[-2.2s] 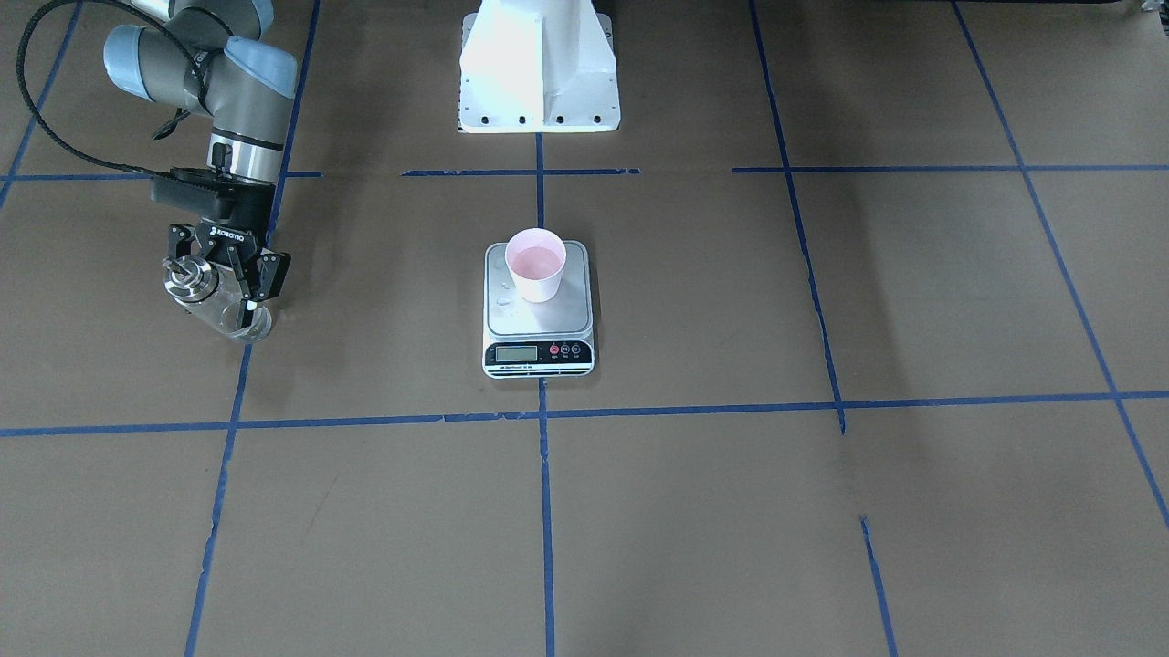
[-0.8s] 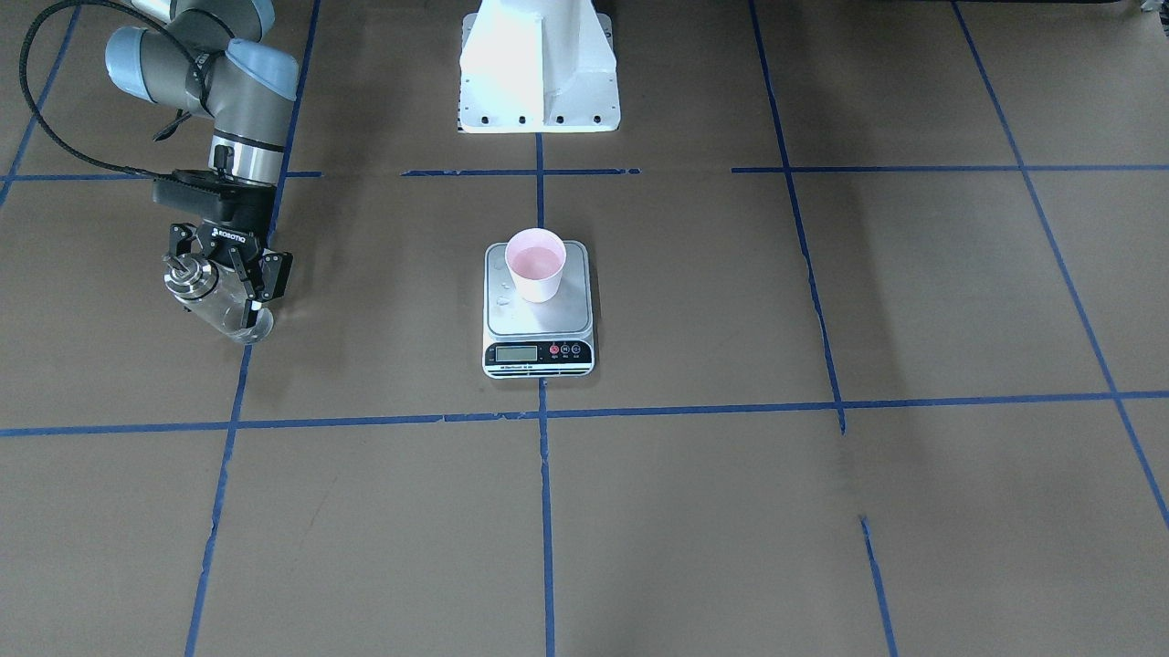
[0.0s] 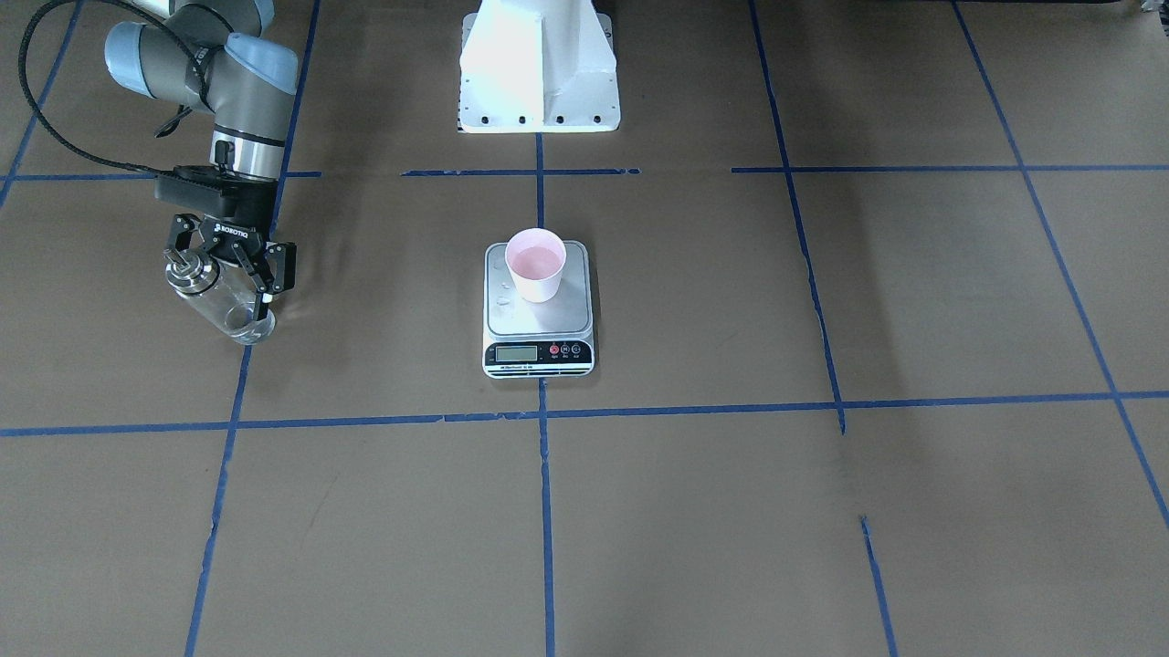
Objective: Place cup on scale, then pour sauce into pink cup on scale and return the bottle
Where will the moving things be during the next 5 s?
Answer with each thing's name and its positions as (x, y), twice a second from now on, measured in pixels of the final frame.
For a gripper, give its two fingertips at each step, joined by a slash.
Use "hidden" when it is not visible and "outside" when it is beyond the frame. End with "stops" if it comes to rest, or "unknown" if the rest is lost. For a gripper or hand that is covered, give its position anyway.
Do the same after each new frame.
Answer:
robot's right gripper: (258, 317)/(193, 299) (261, 279)/(194, 260) (253, 192)/(178, 166) (247, 157)/(160, 129) (155, 168)/(46, 144) outside outside outside outside outside outside

